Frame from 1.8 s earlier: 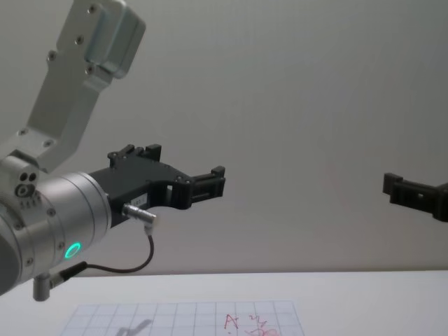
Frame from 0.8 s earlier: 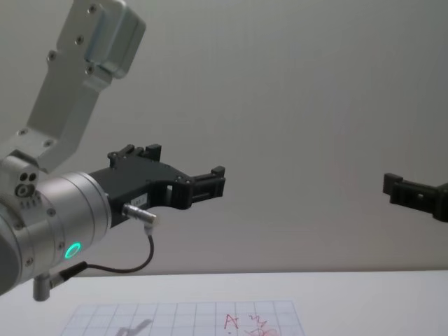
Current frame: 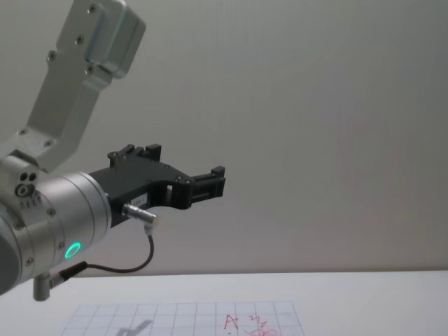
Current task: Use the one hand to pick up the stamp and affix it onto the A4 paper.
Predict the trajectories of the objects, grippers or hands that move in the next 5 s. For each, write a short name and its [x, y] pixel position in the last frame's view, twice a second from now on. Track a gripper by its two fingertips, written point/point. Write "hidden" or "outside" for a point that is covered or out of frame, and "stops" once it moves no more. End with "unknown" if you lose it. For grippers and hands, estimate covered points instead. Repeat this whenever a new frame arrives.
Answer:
wooden stamp: hidden hidden hidden hidden hidden hidden hidden [418, 304] [336, 262] [242, 282] [206, 316]
right gripper: outside outside outside outside outside outside outside [398, 294]/[417, 289] [312, 249]/[329, 245] [221, 270]/[236, 265] [186, 310]/[201, 302]

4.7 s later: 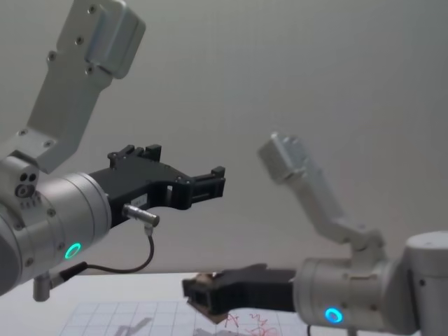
wooden stamp: [208, 299] [204, 328] [210, 332] [210, 335] [225, 307] [258, 278] [350, 274] [441, 270] hidden hidden hidden
grid paper with red marks: [184, 322] [184, 322] [185, 325] [185, 328] [191, 324] [197, 319] stops
right gripper: [187, 288]/[202, 282] [185, 325]/[201, 316] [191, 334]/[207, 328] [192, 335]/[208, 335] [207, 305]/[223, 301] [240, 273]/[256, 265] [330, 267]/[348, 260] [420, 261]/[440, 255] outside outside outside

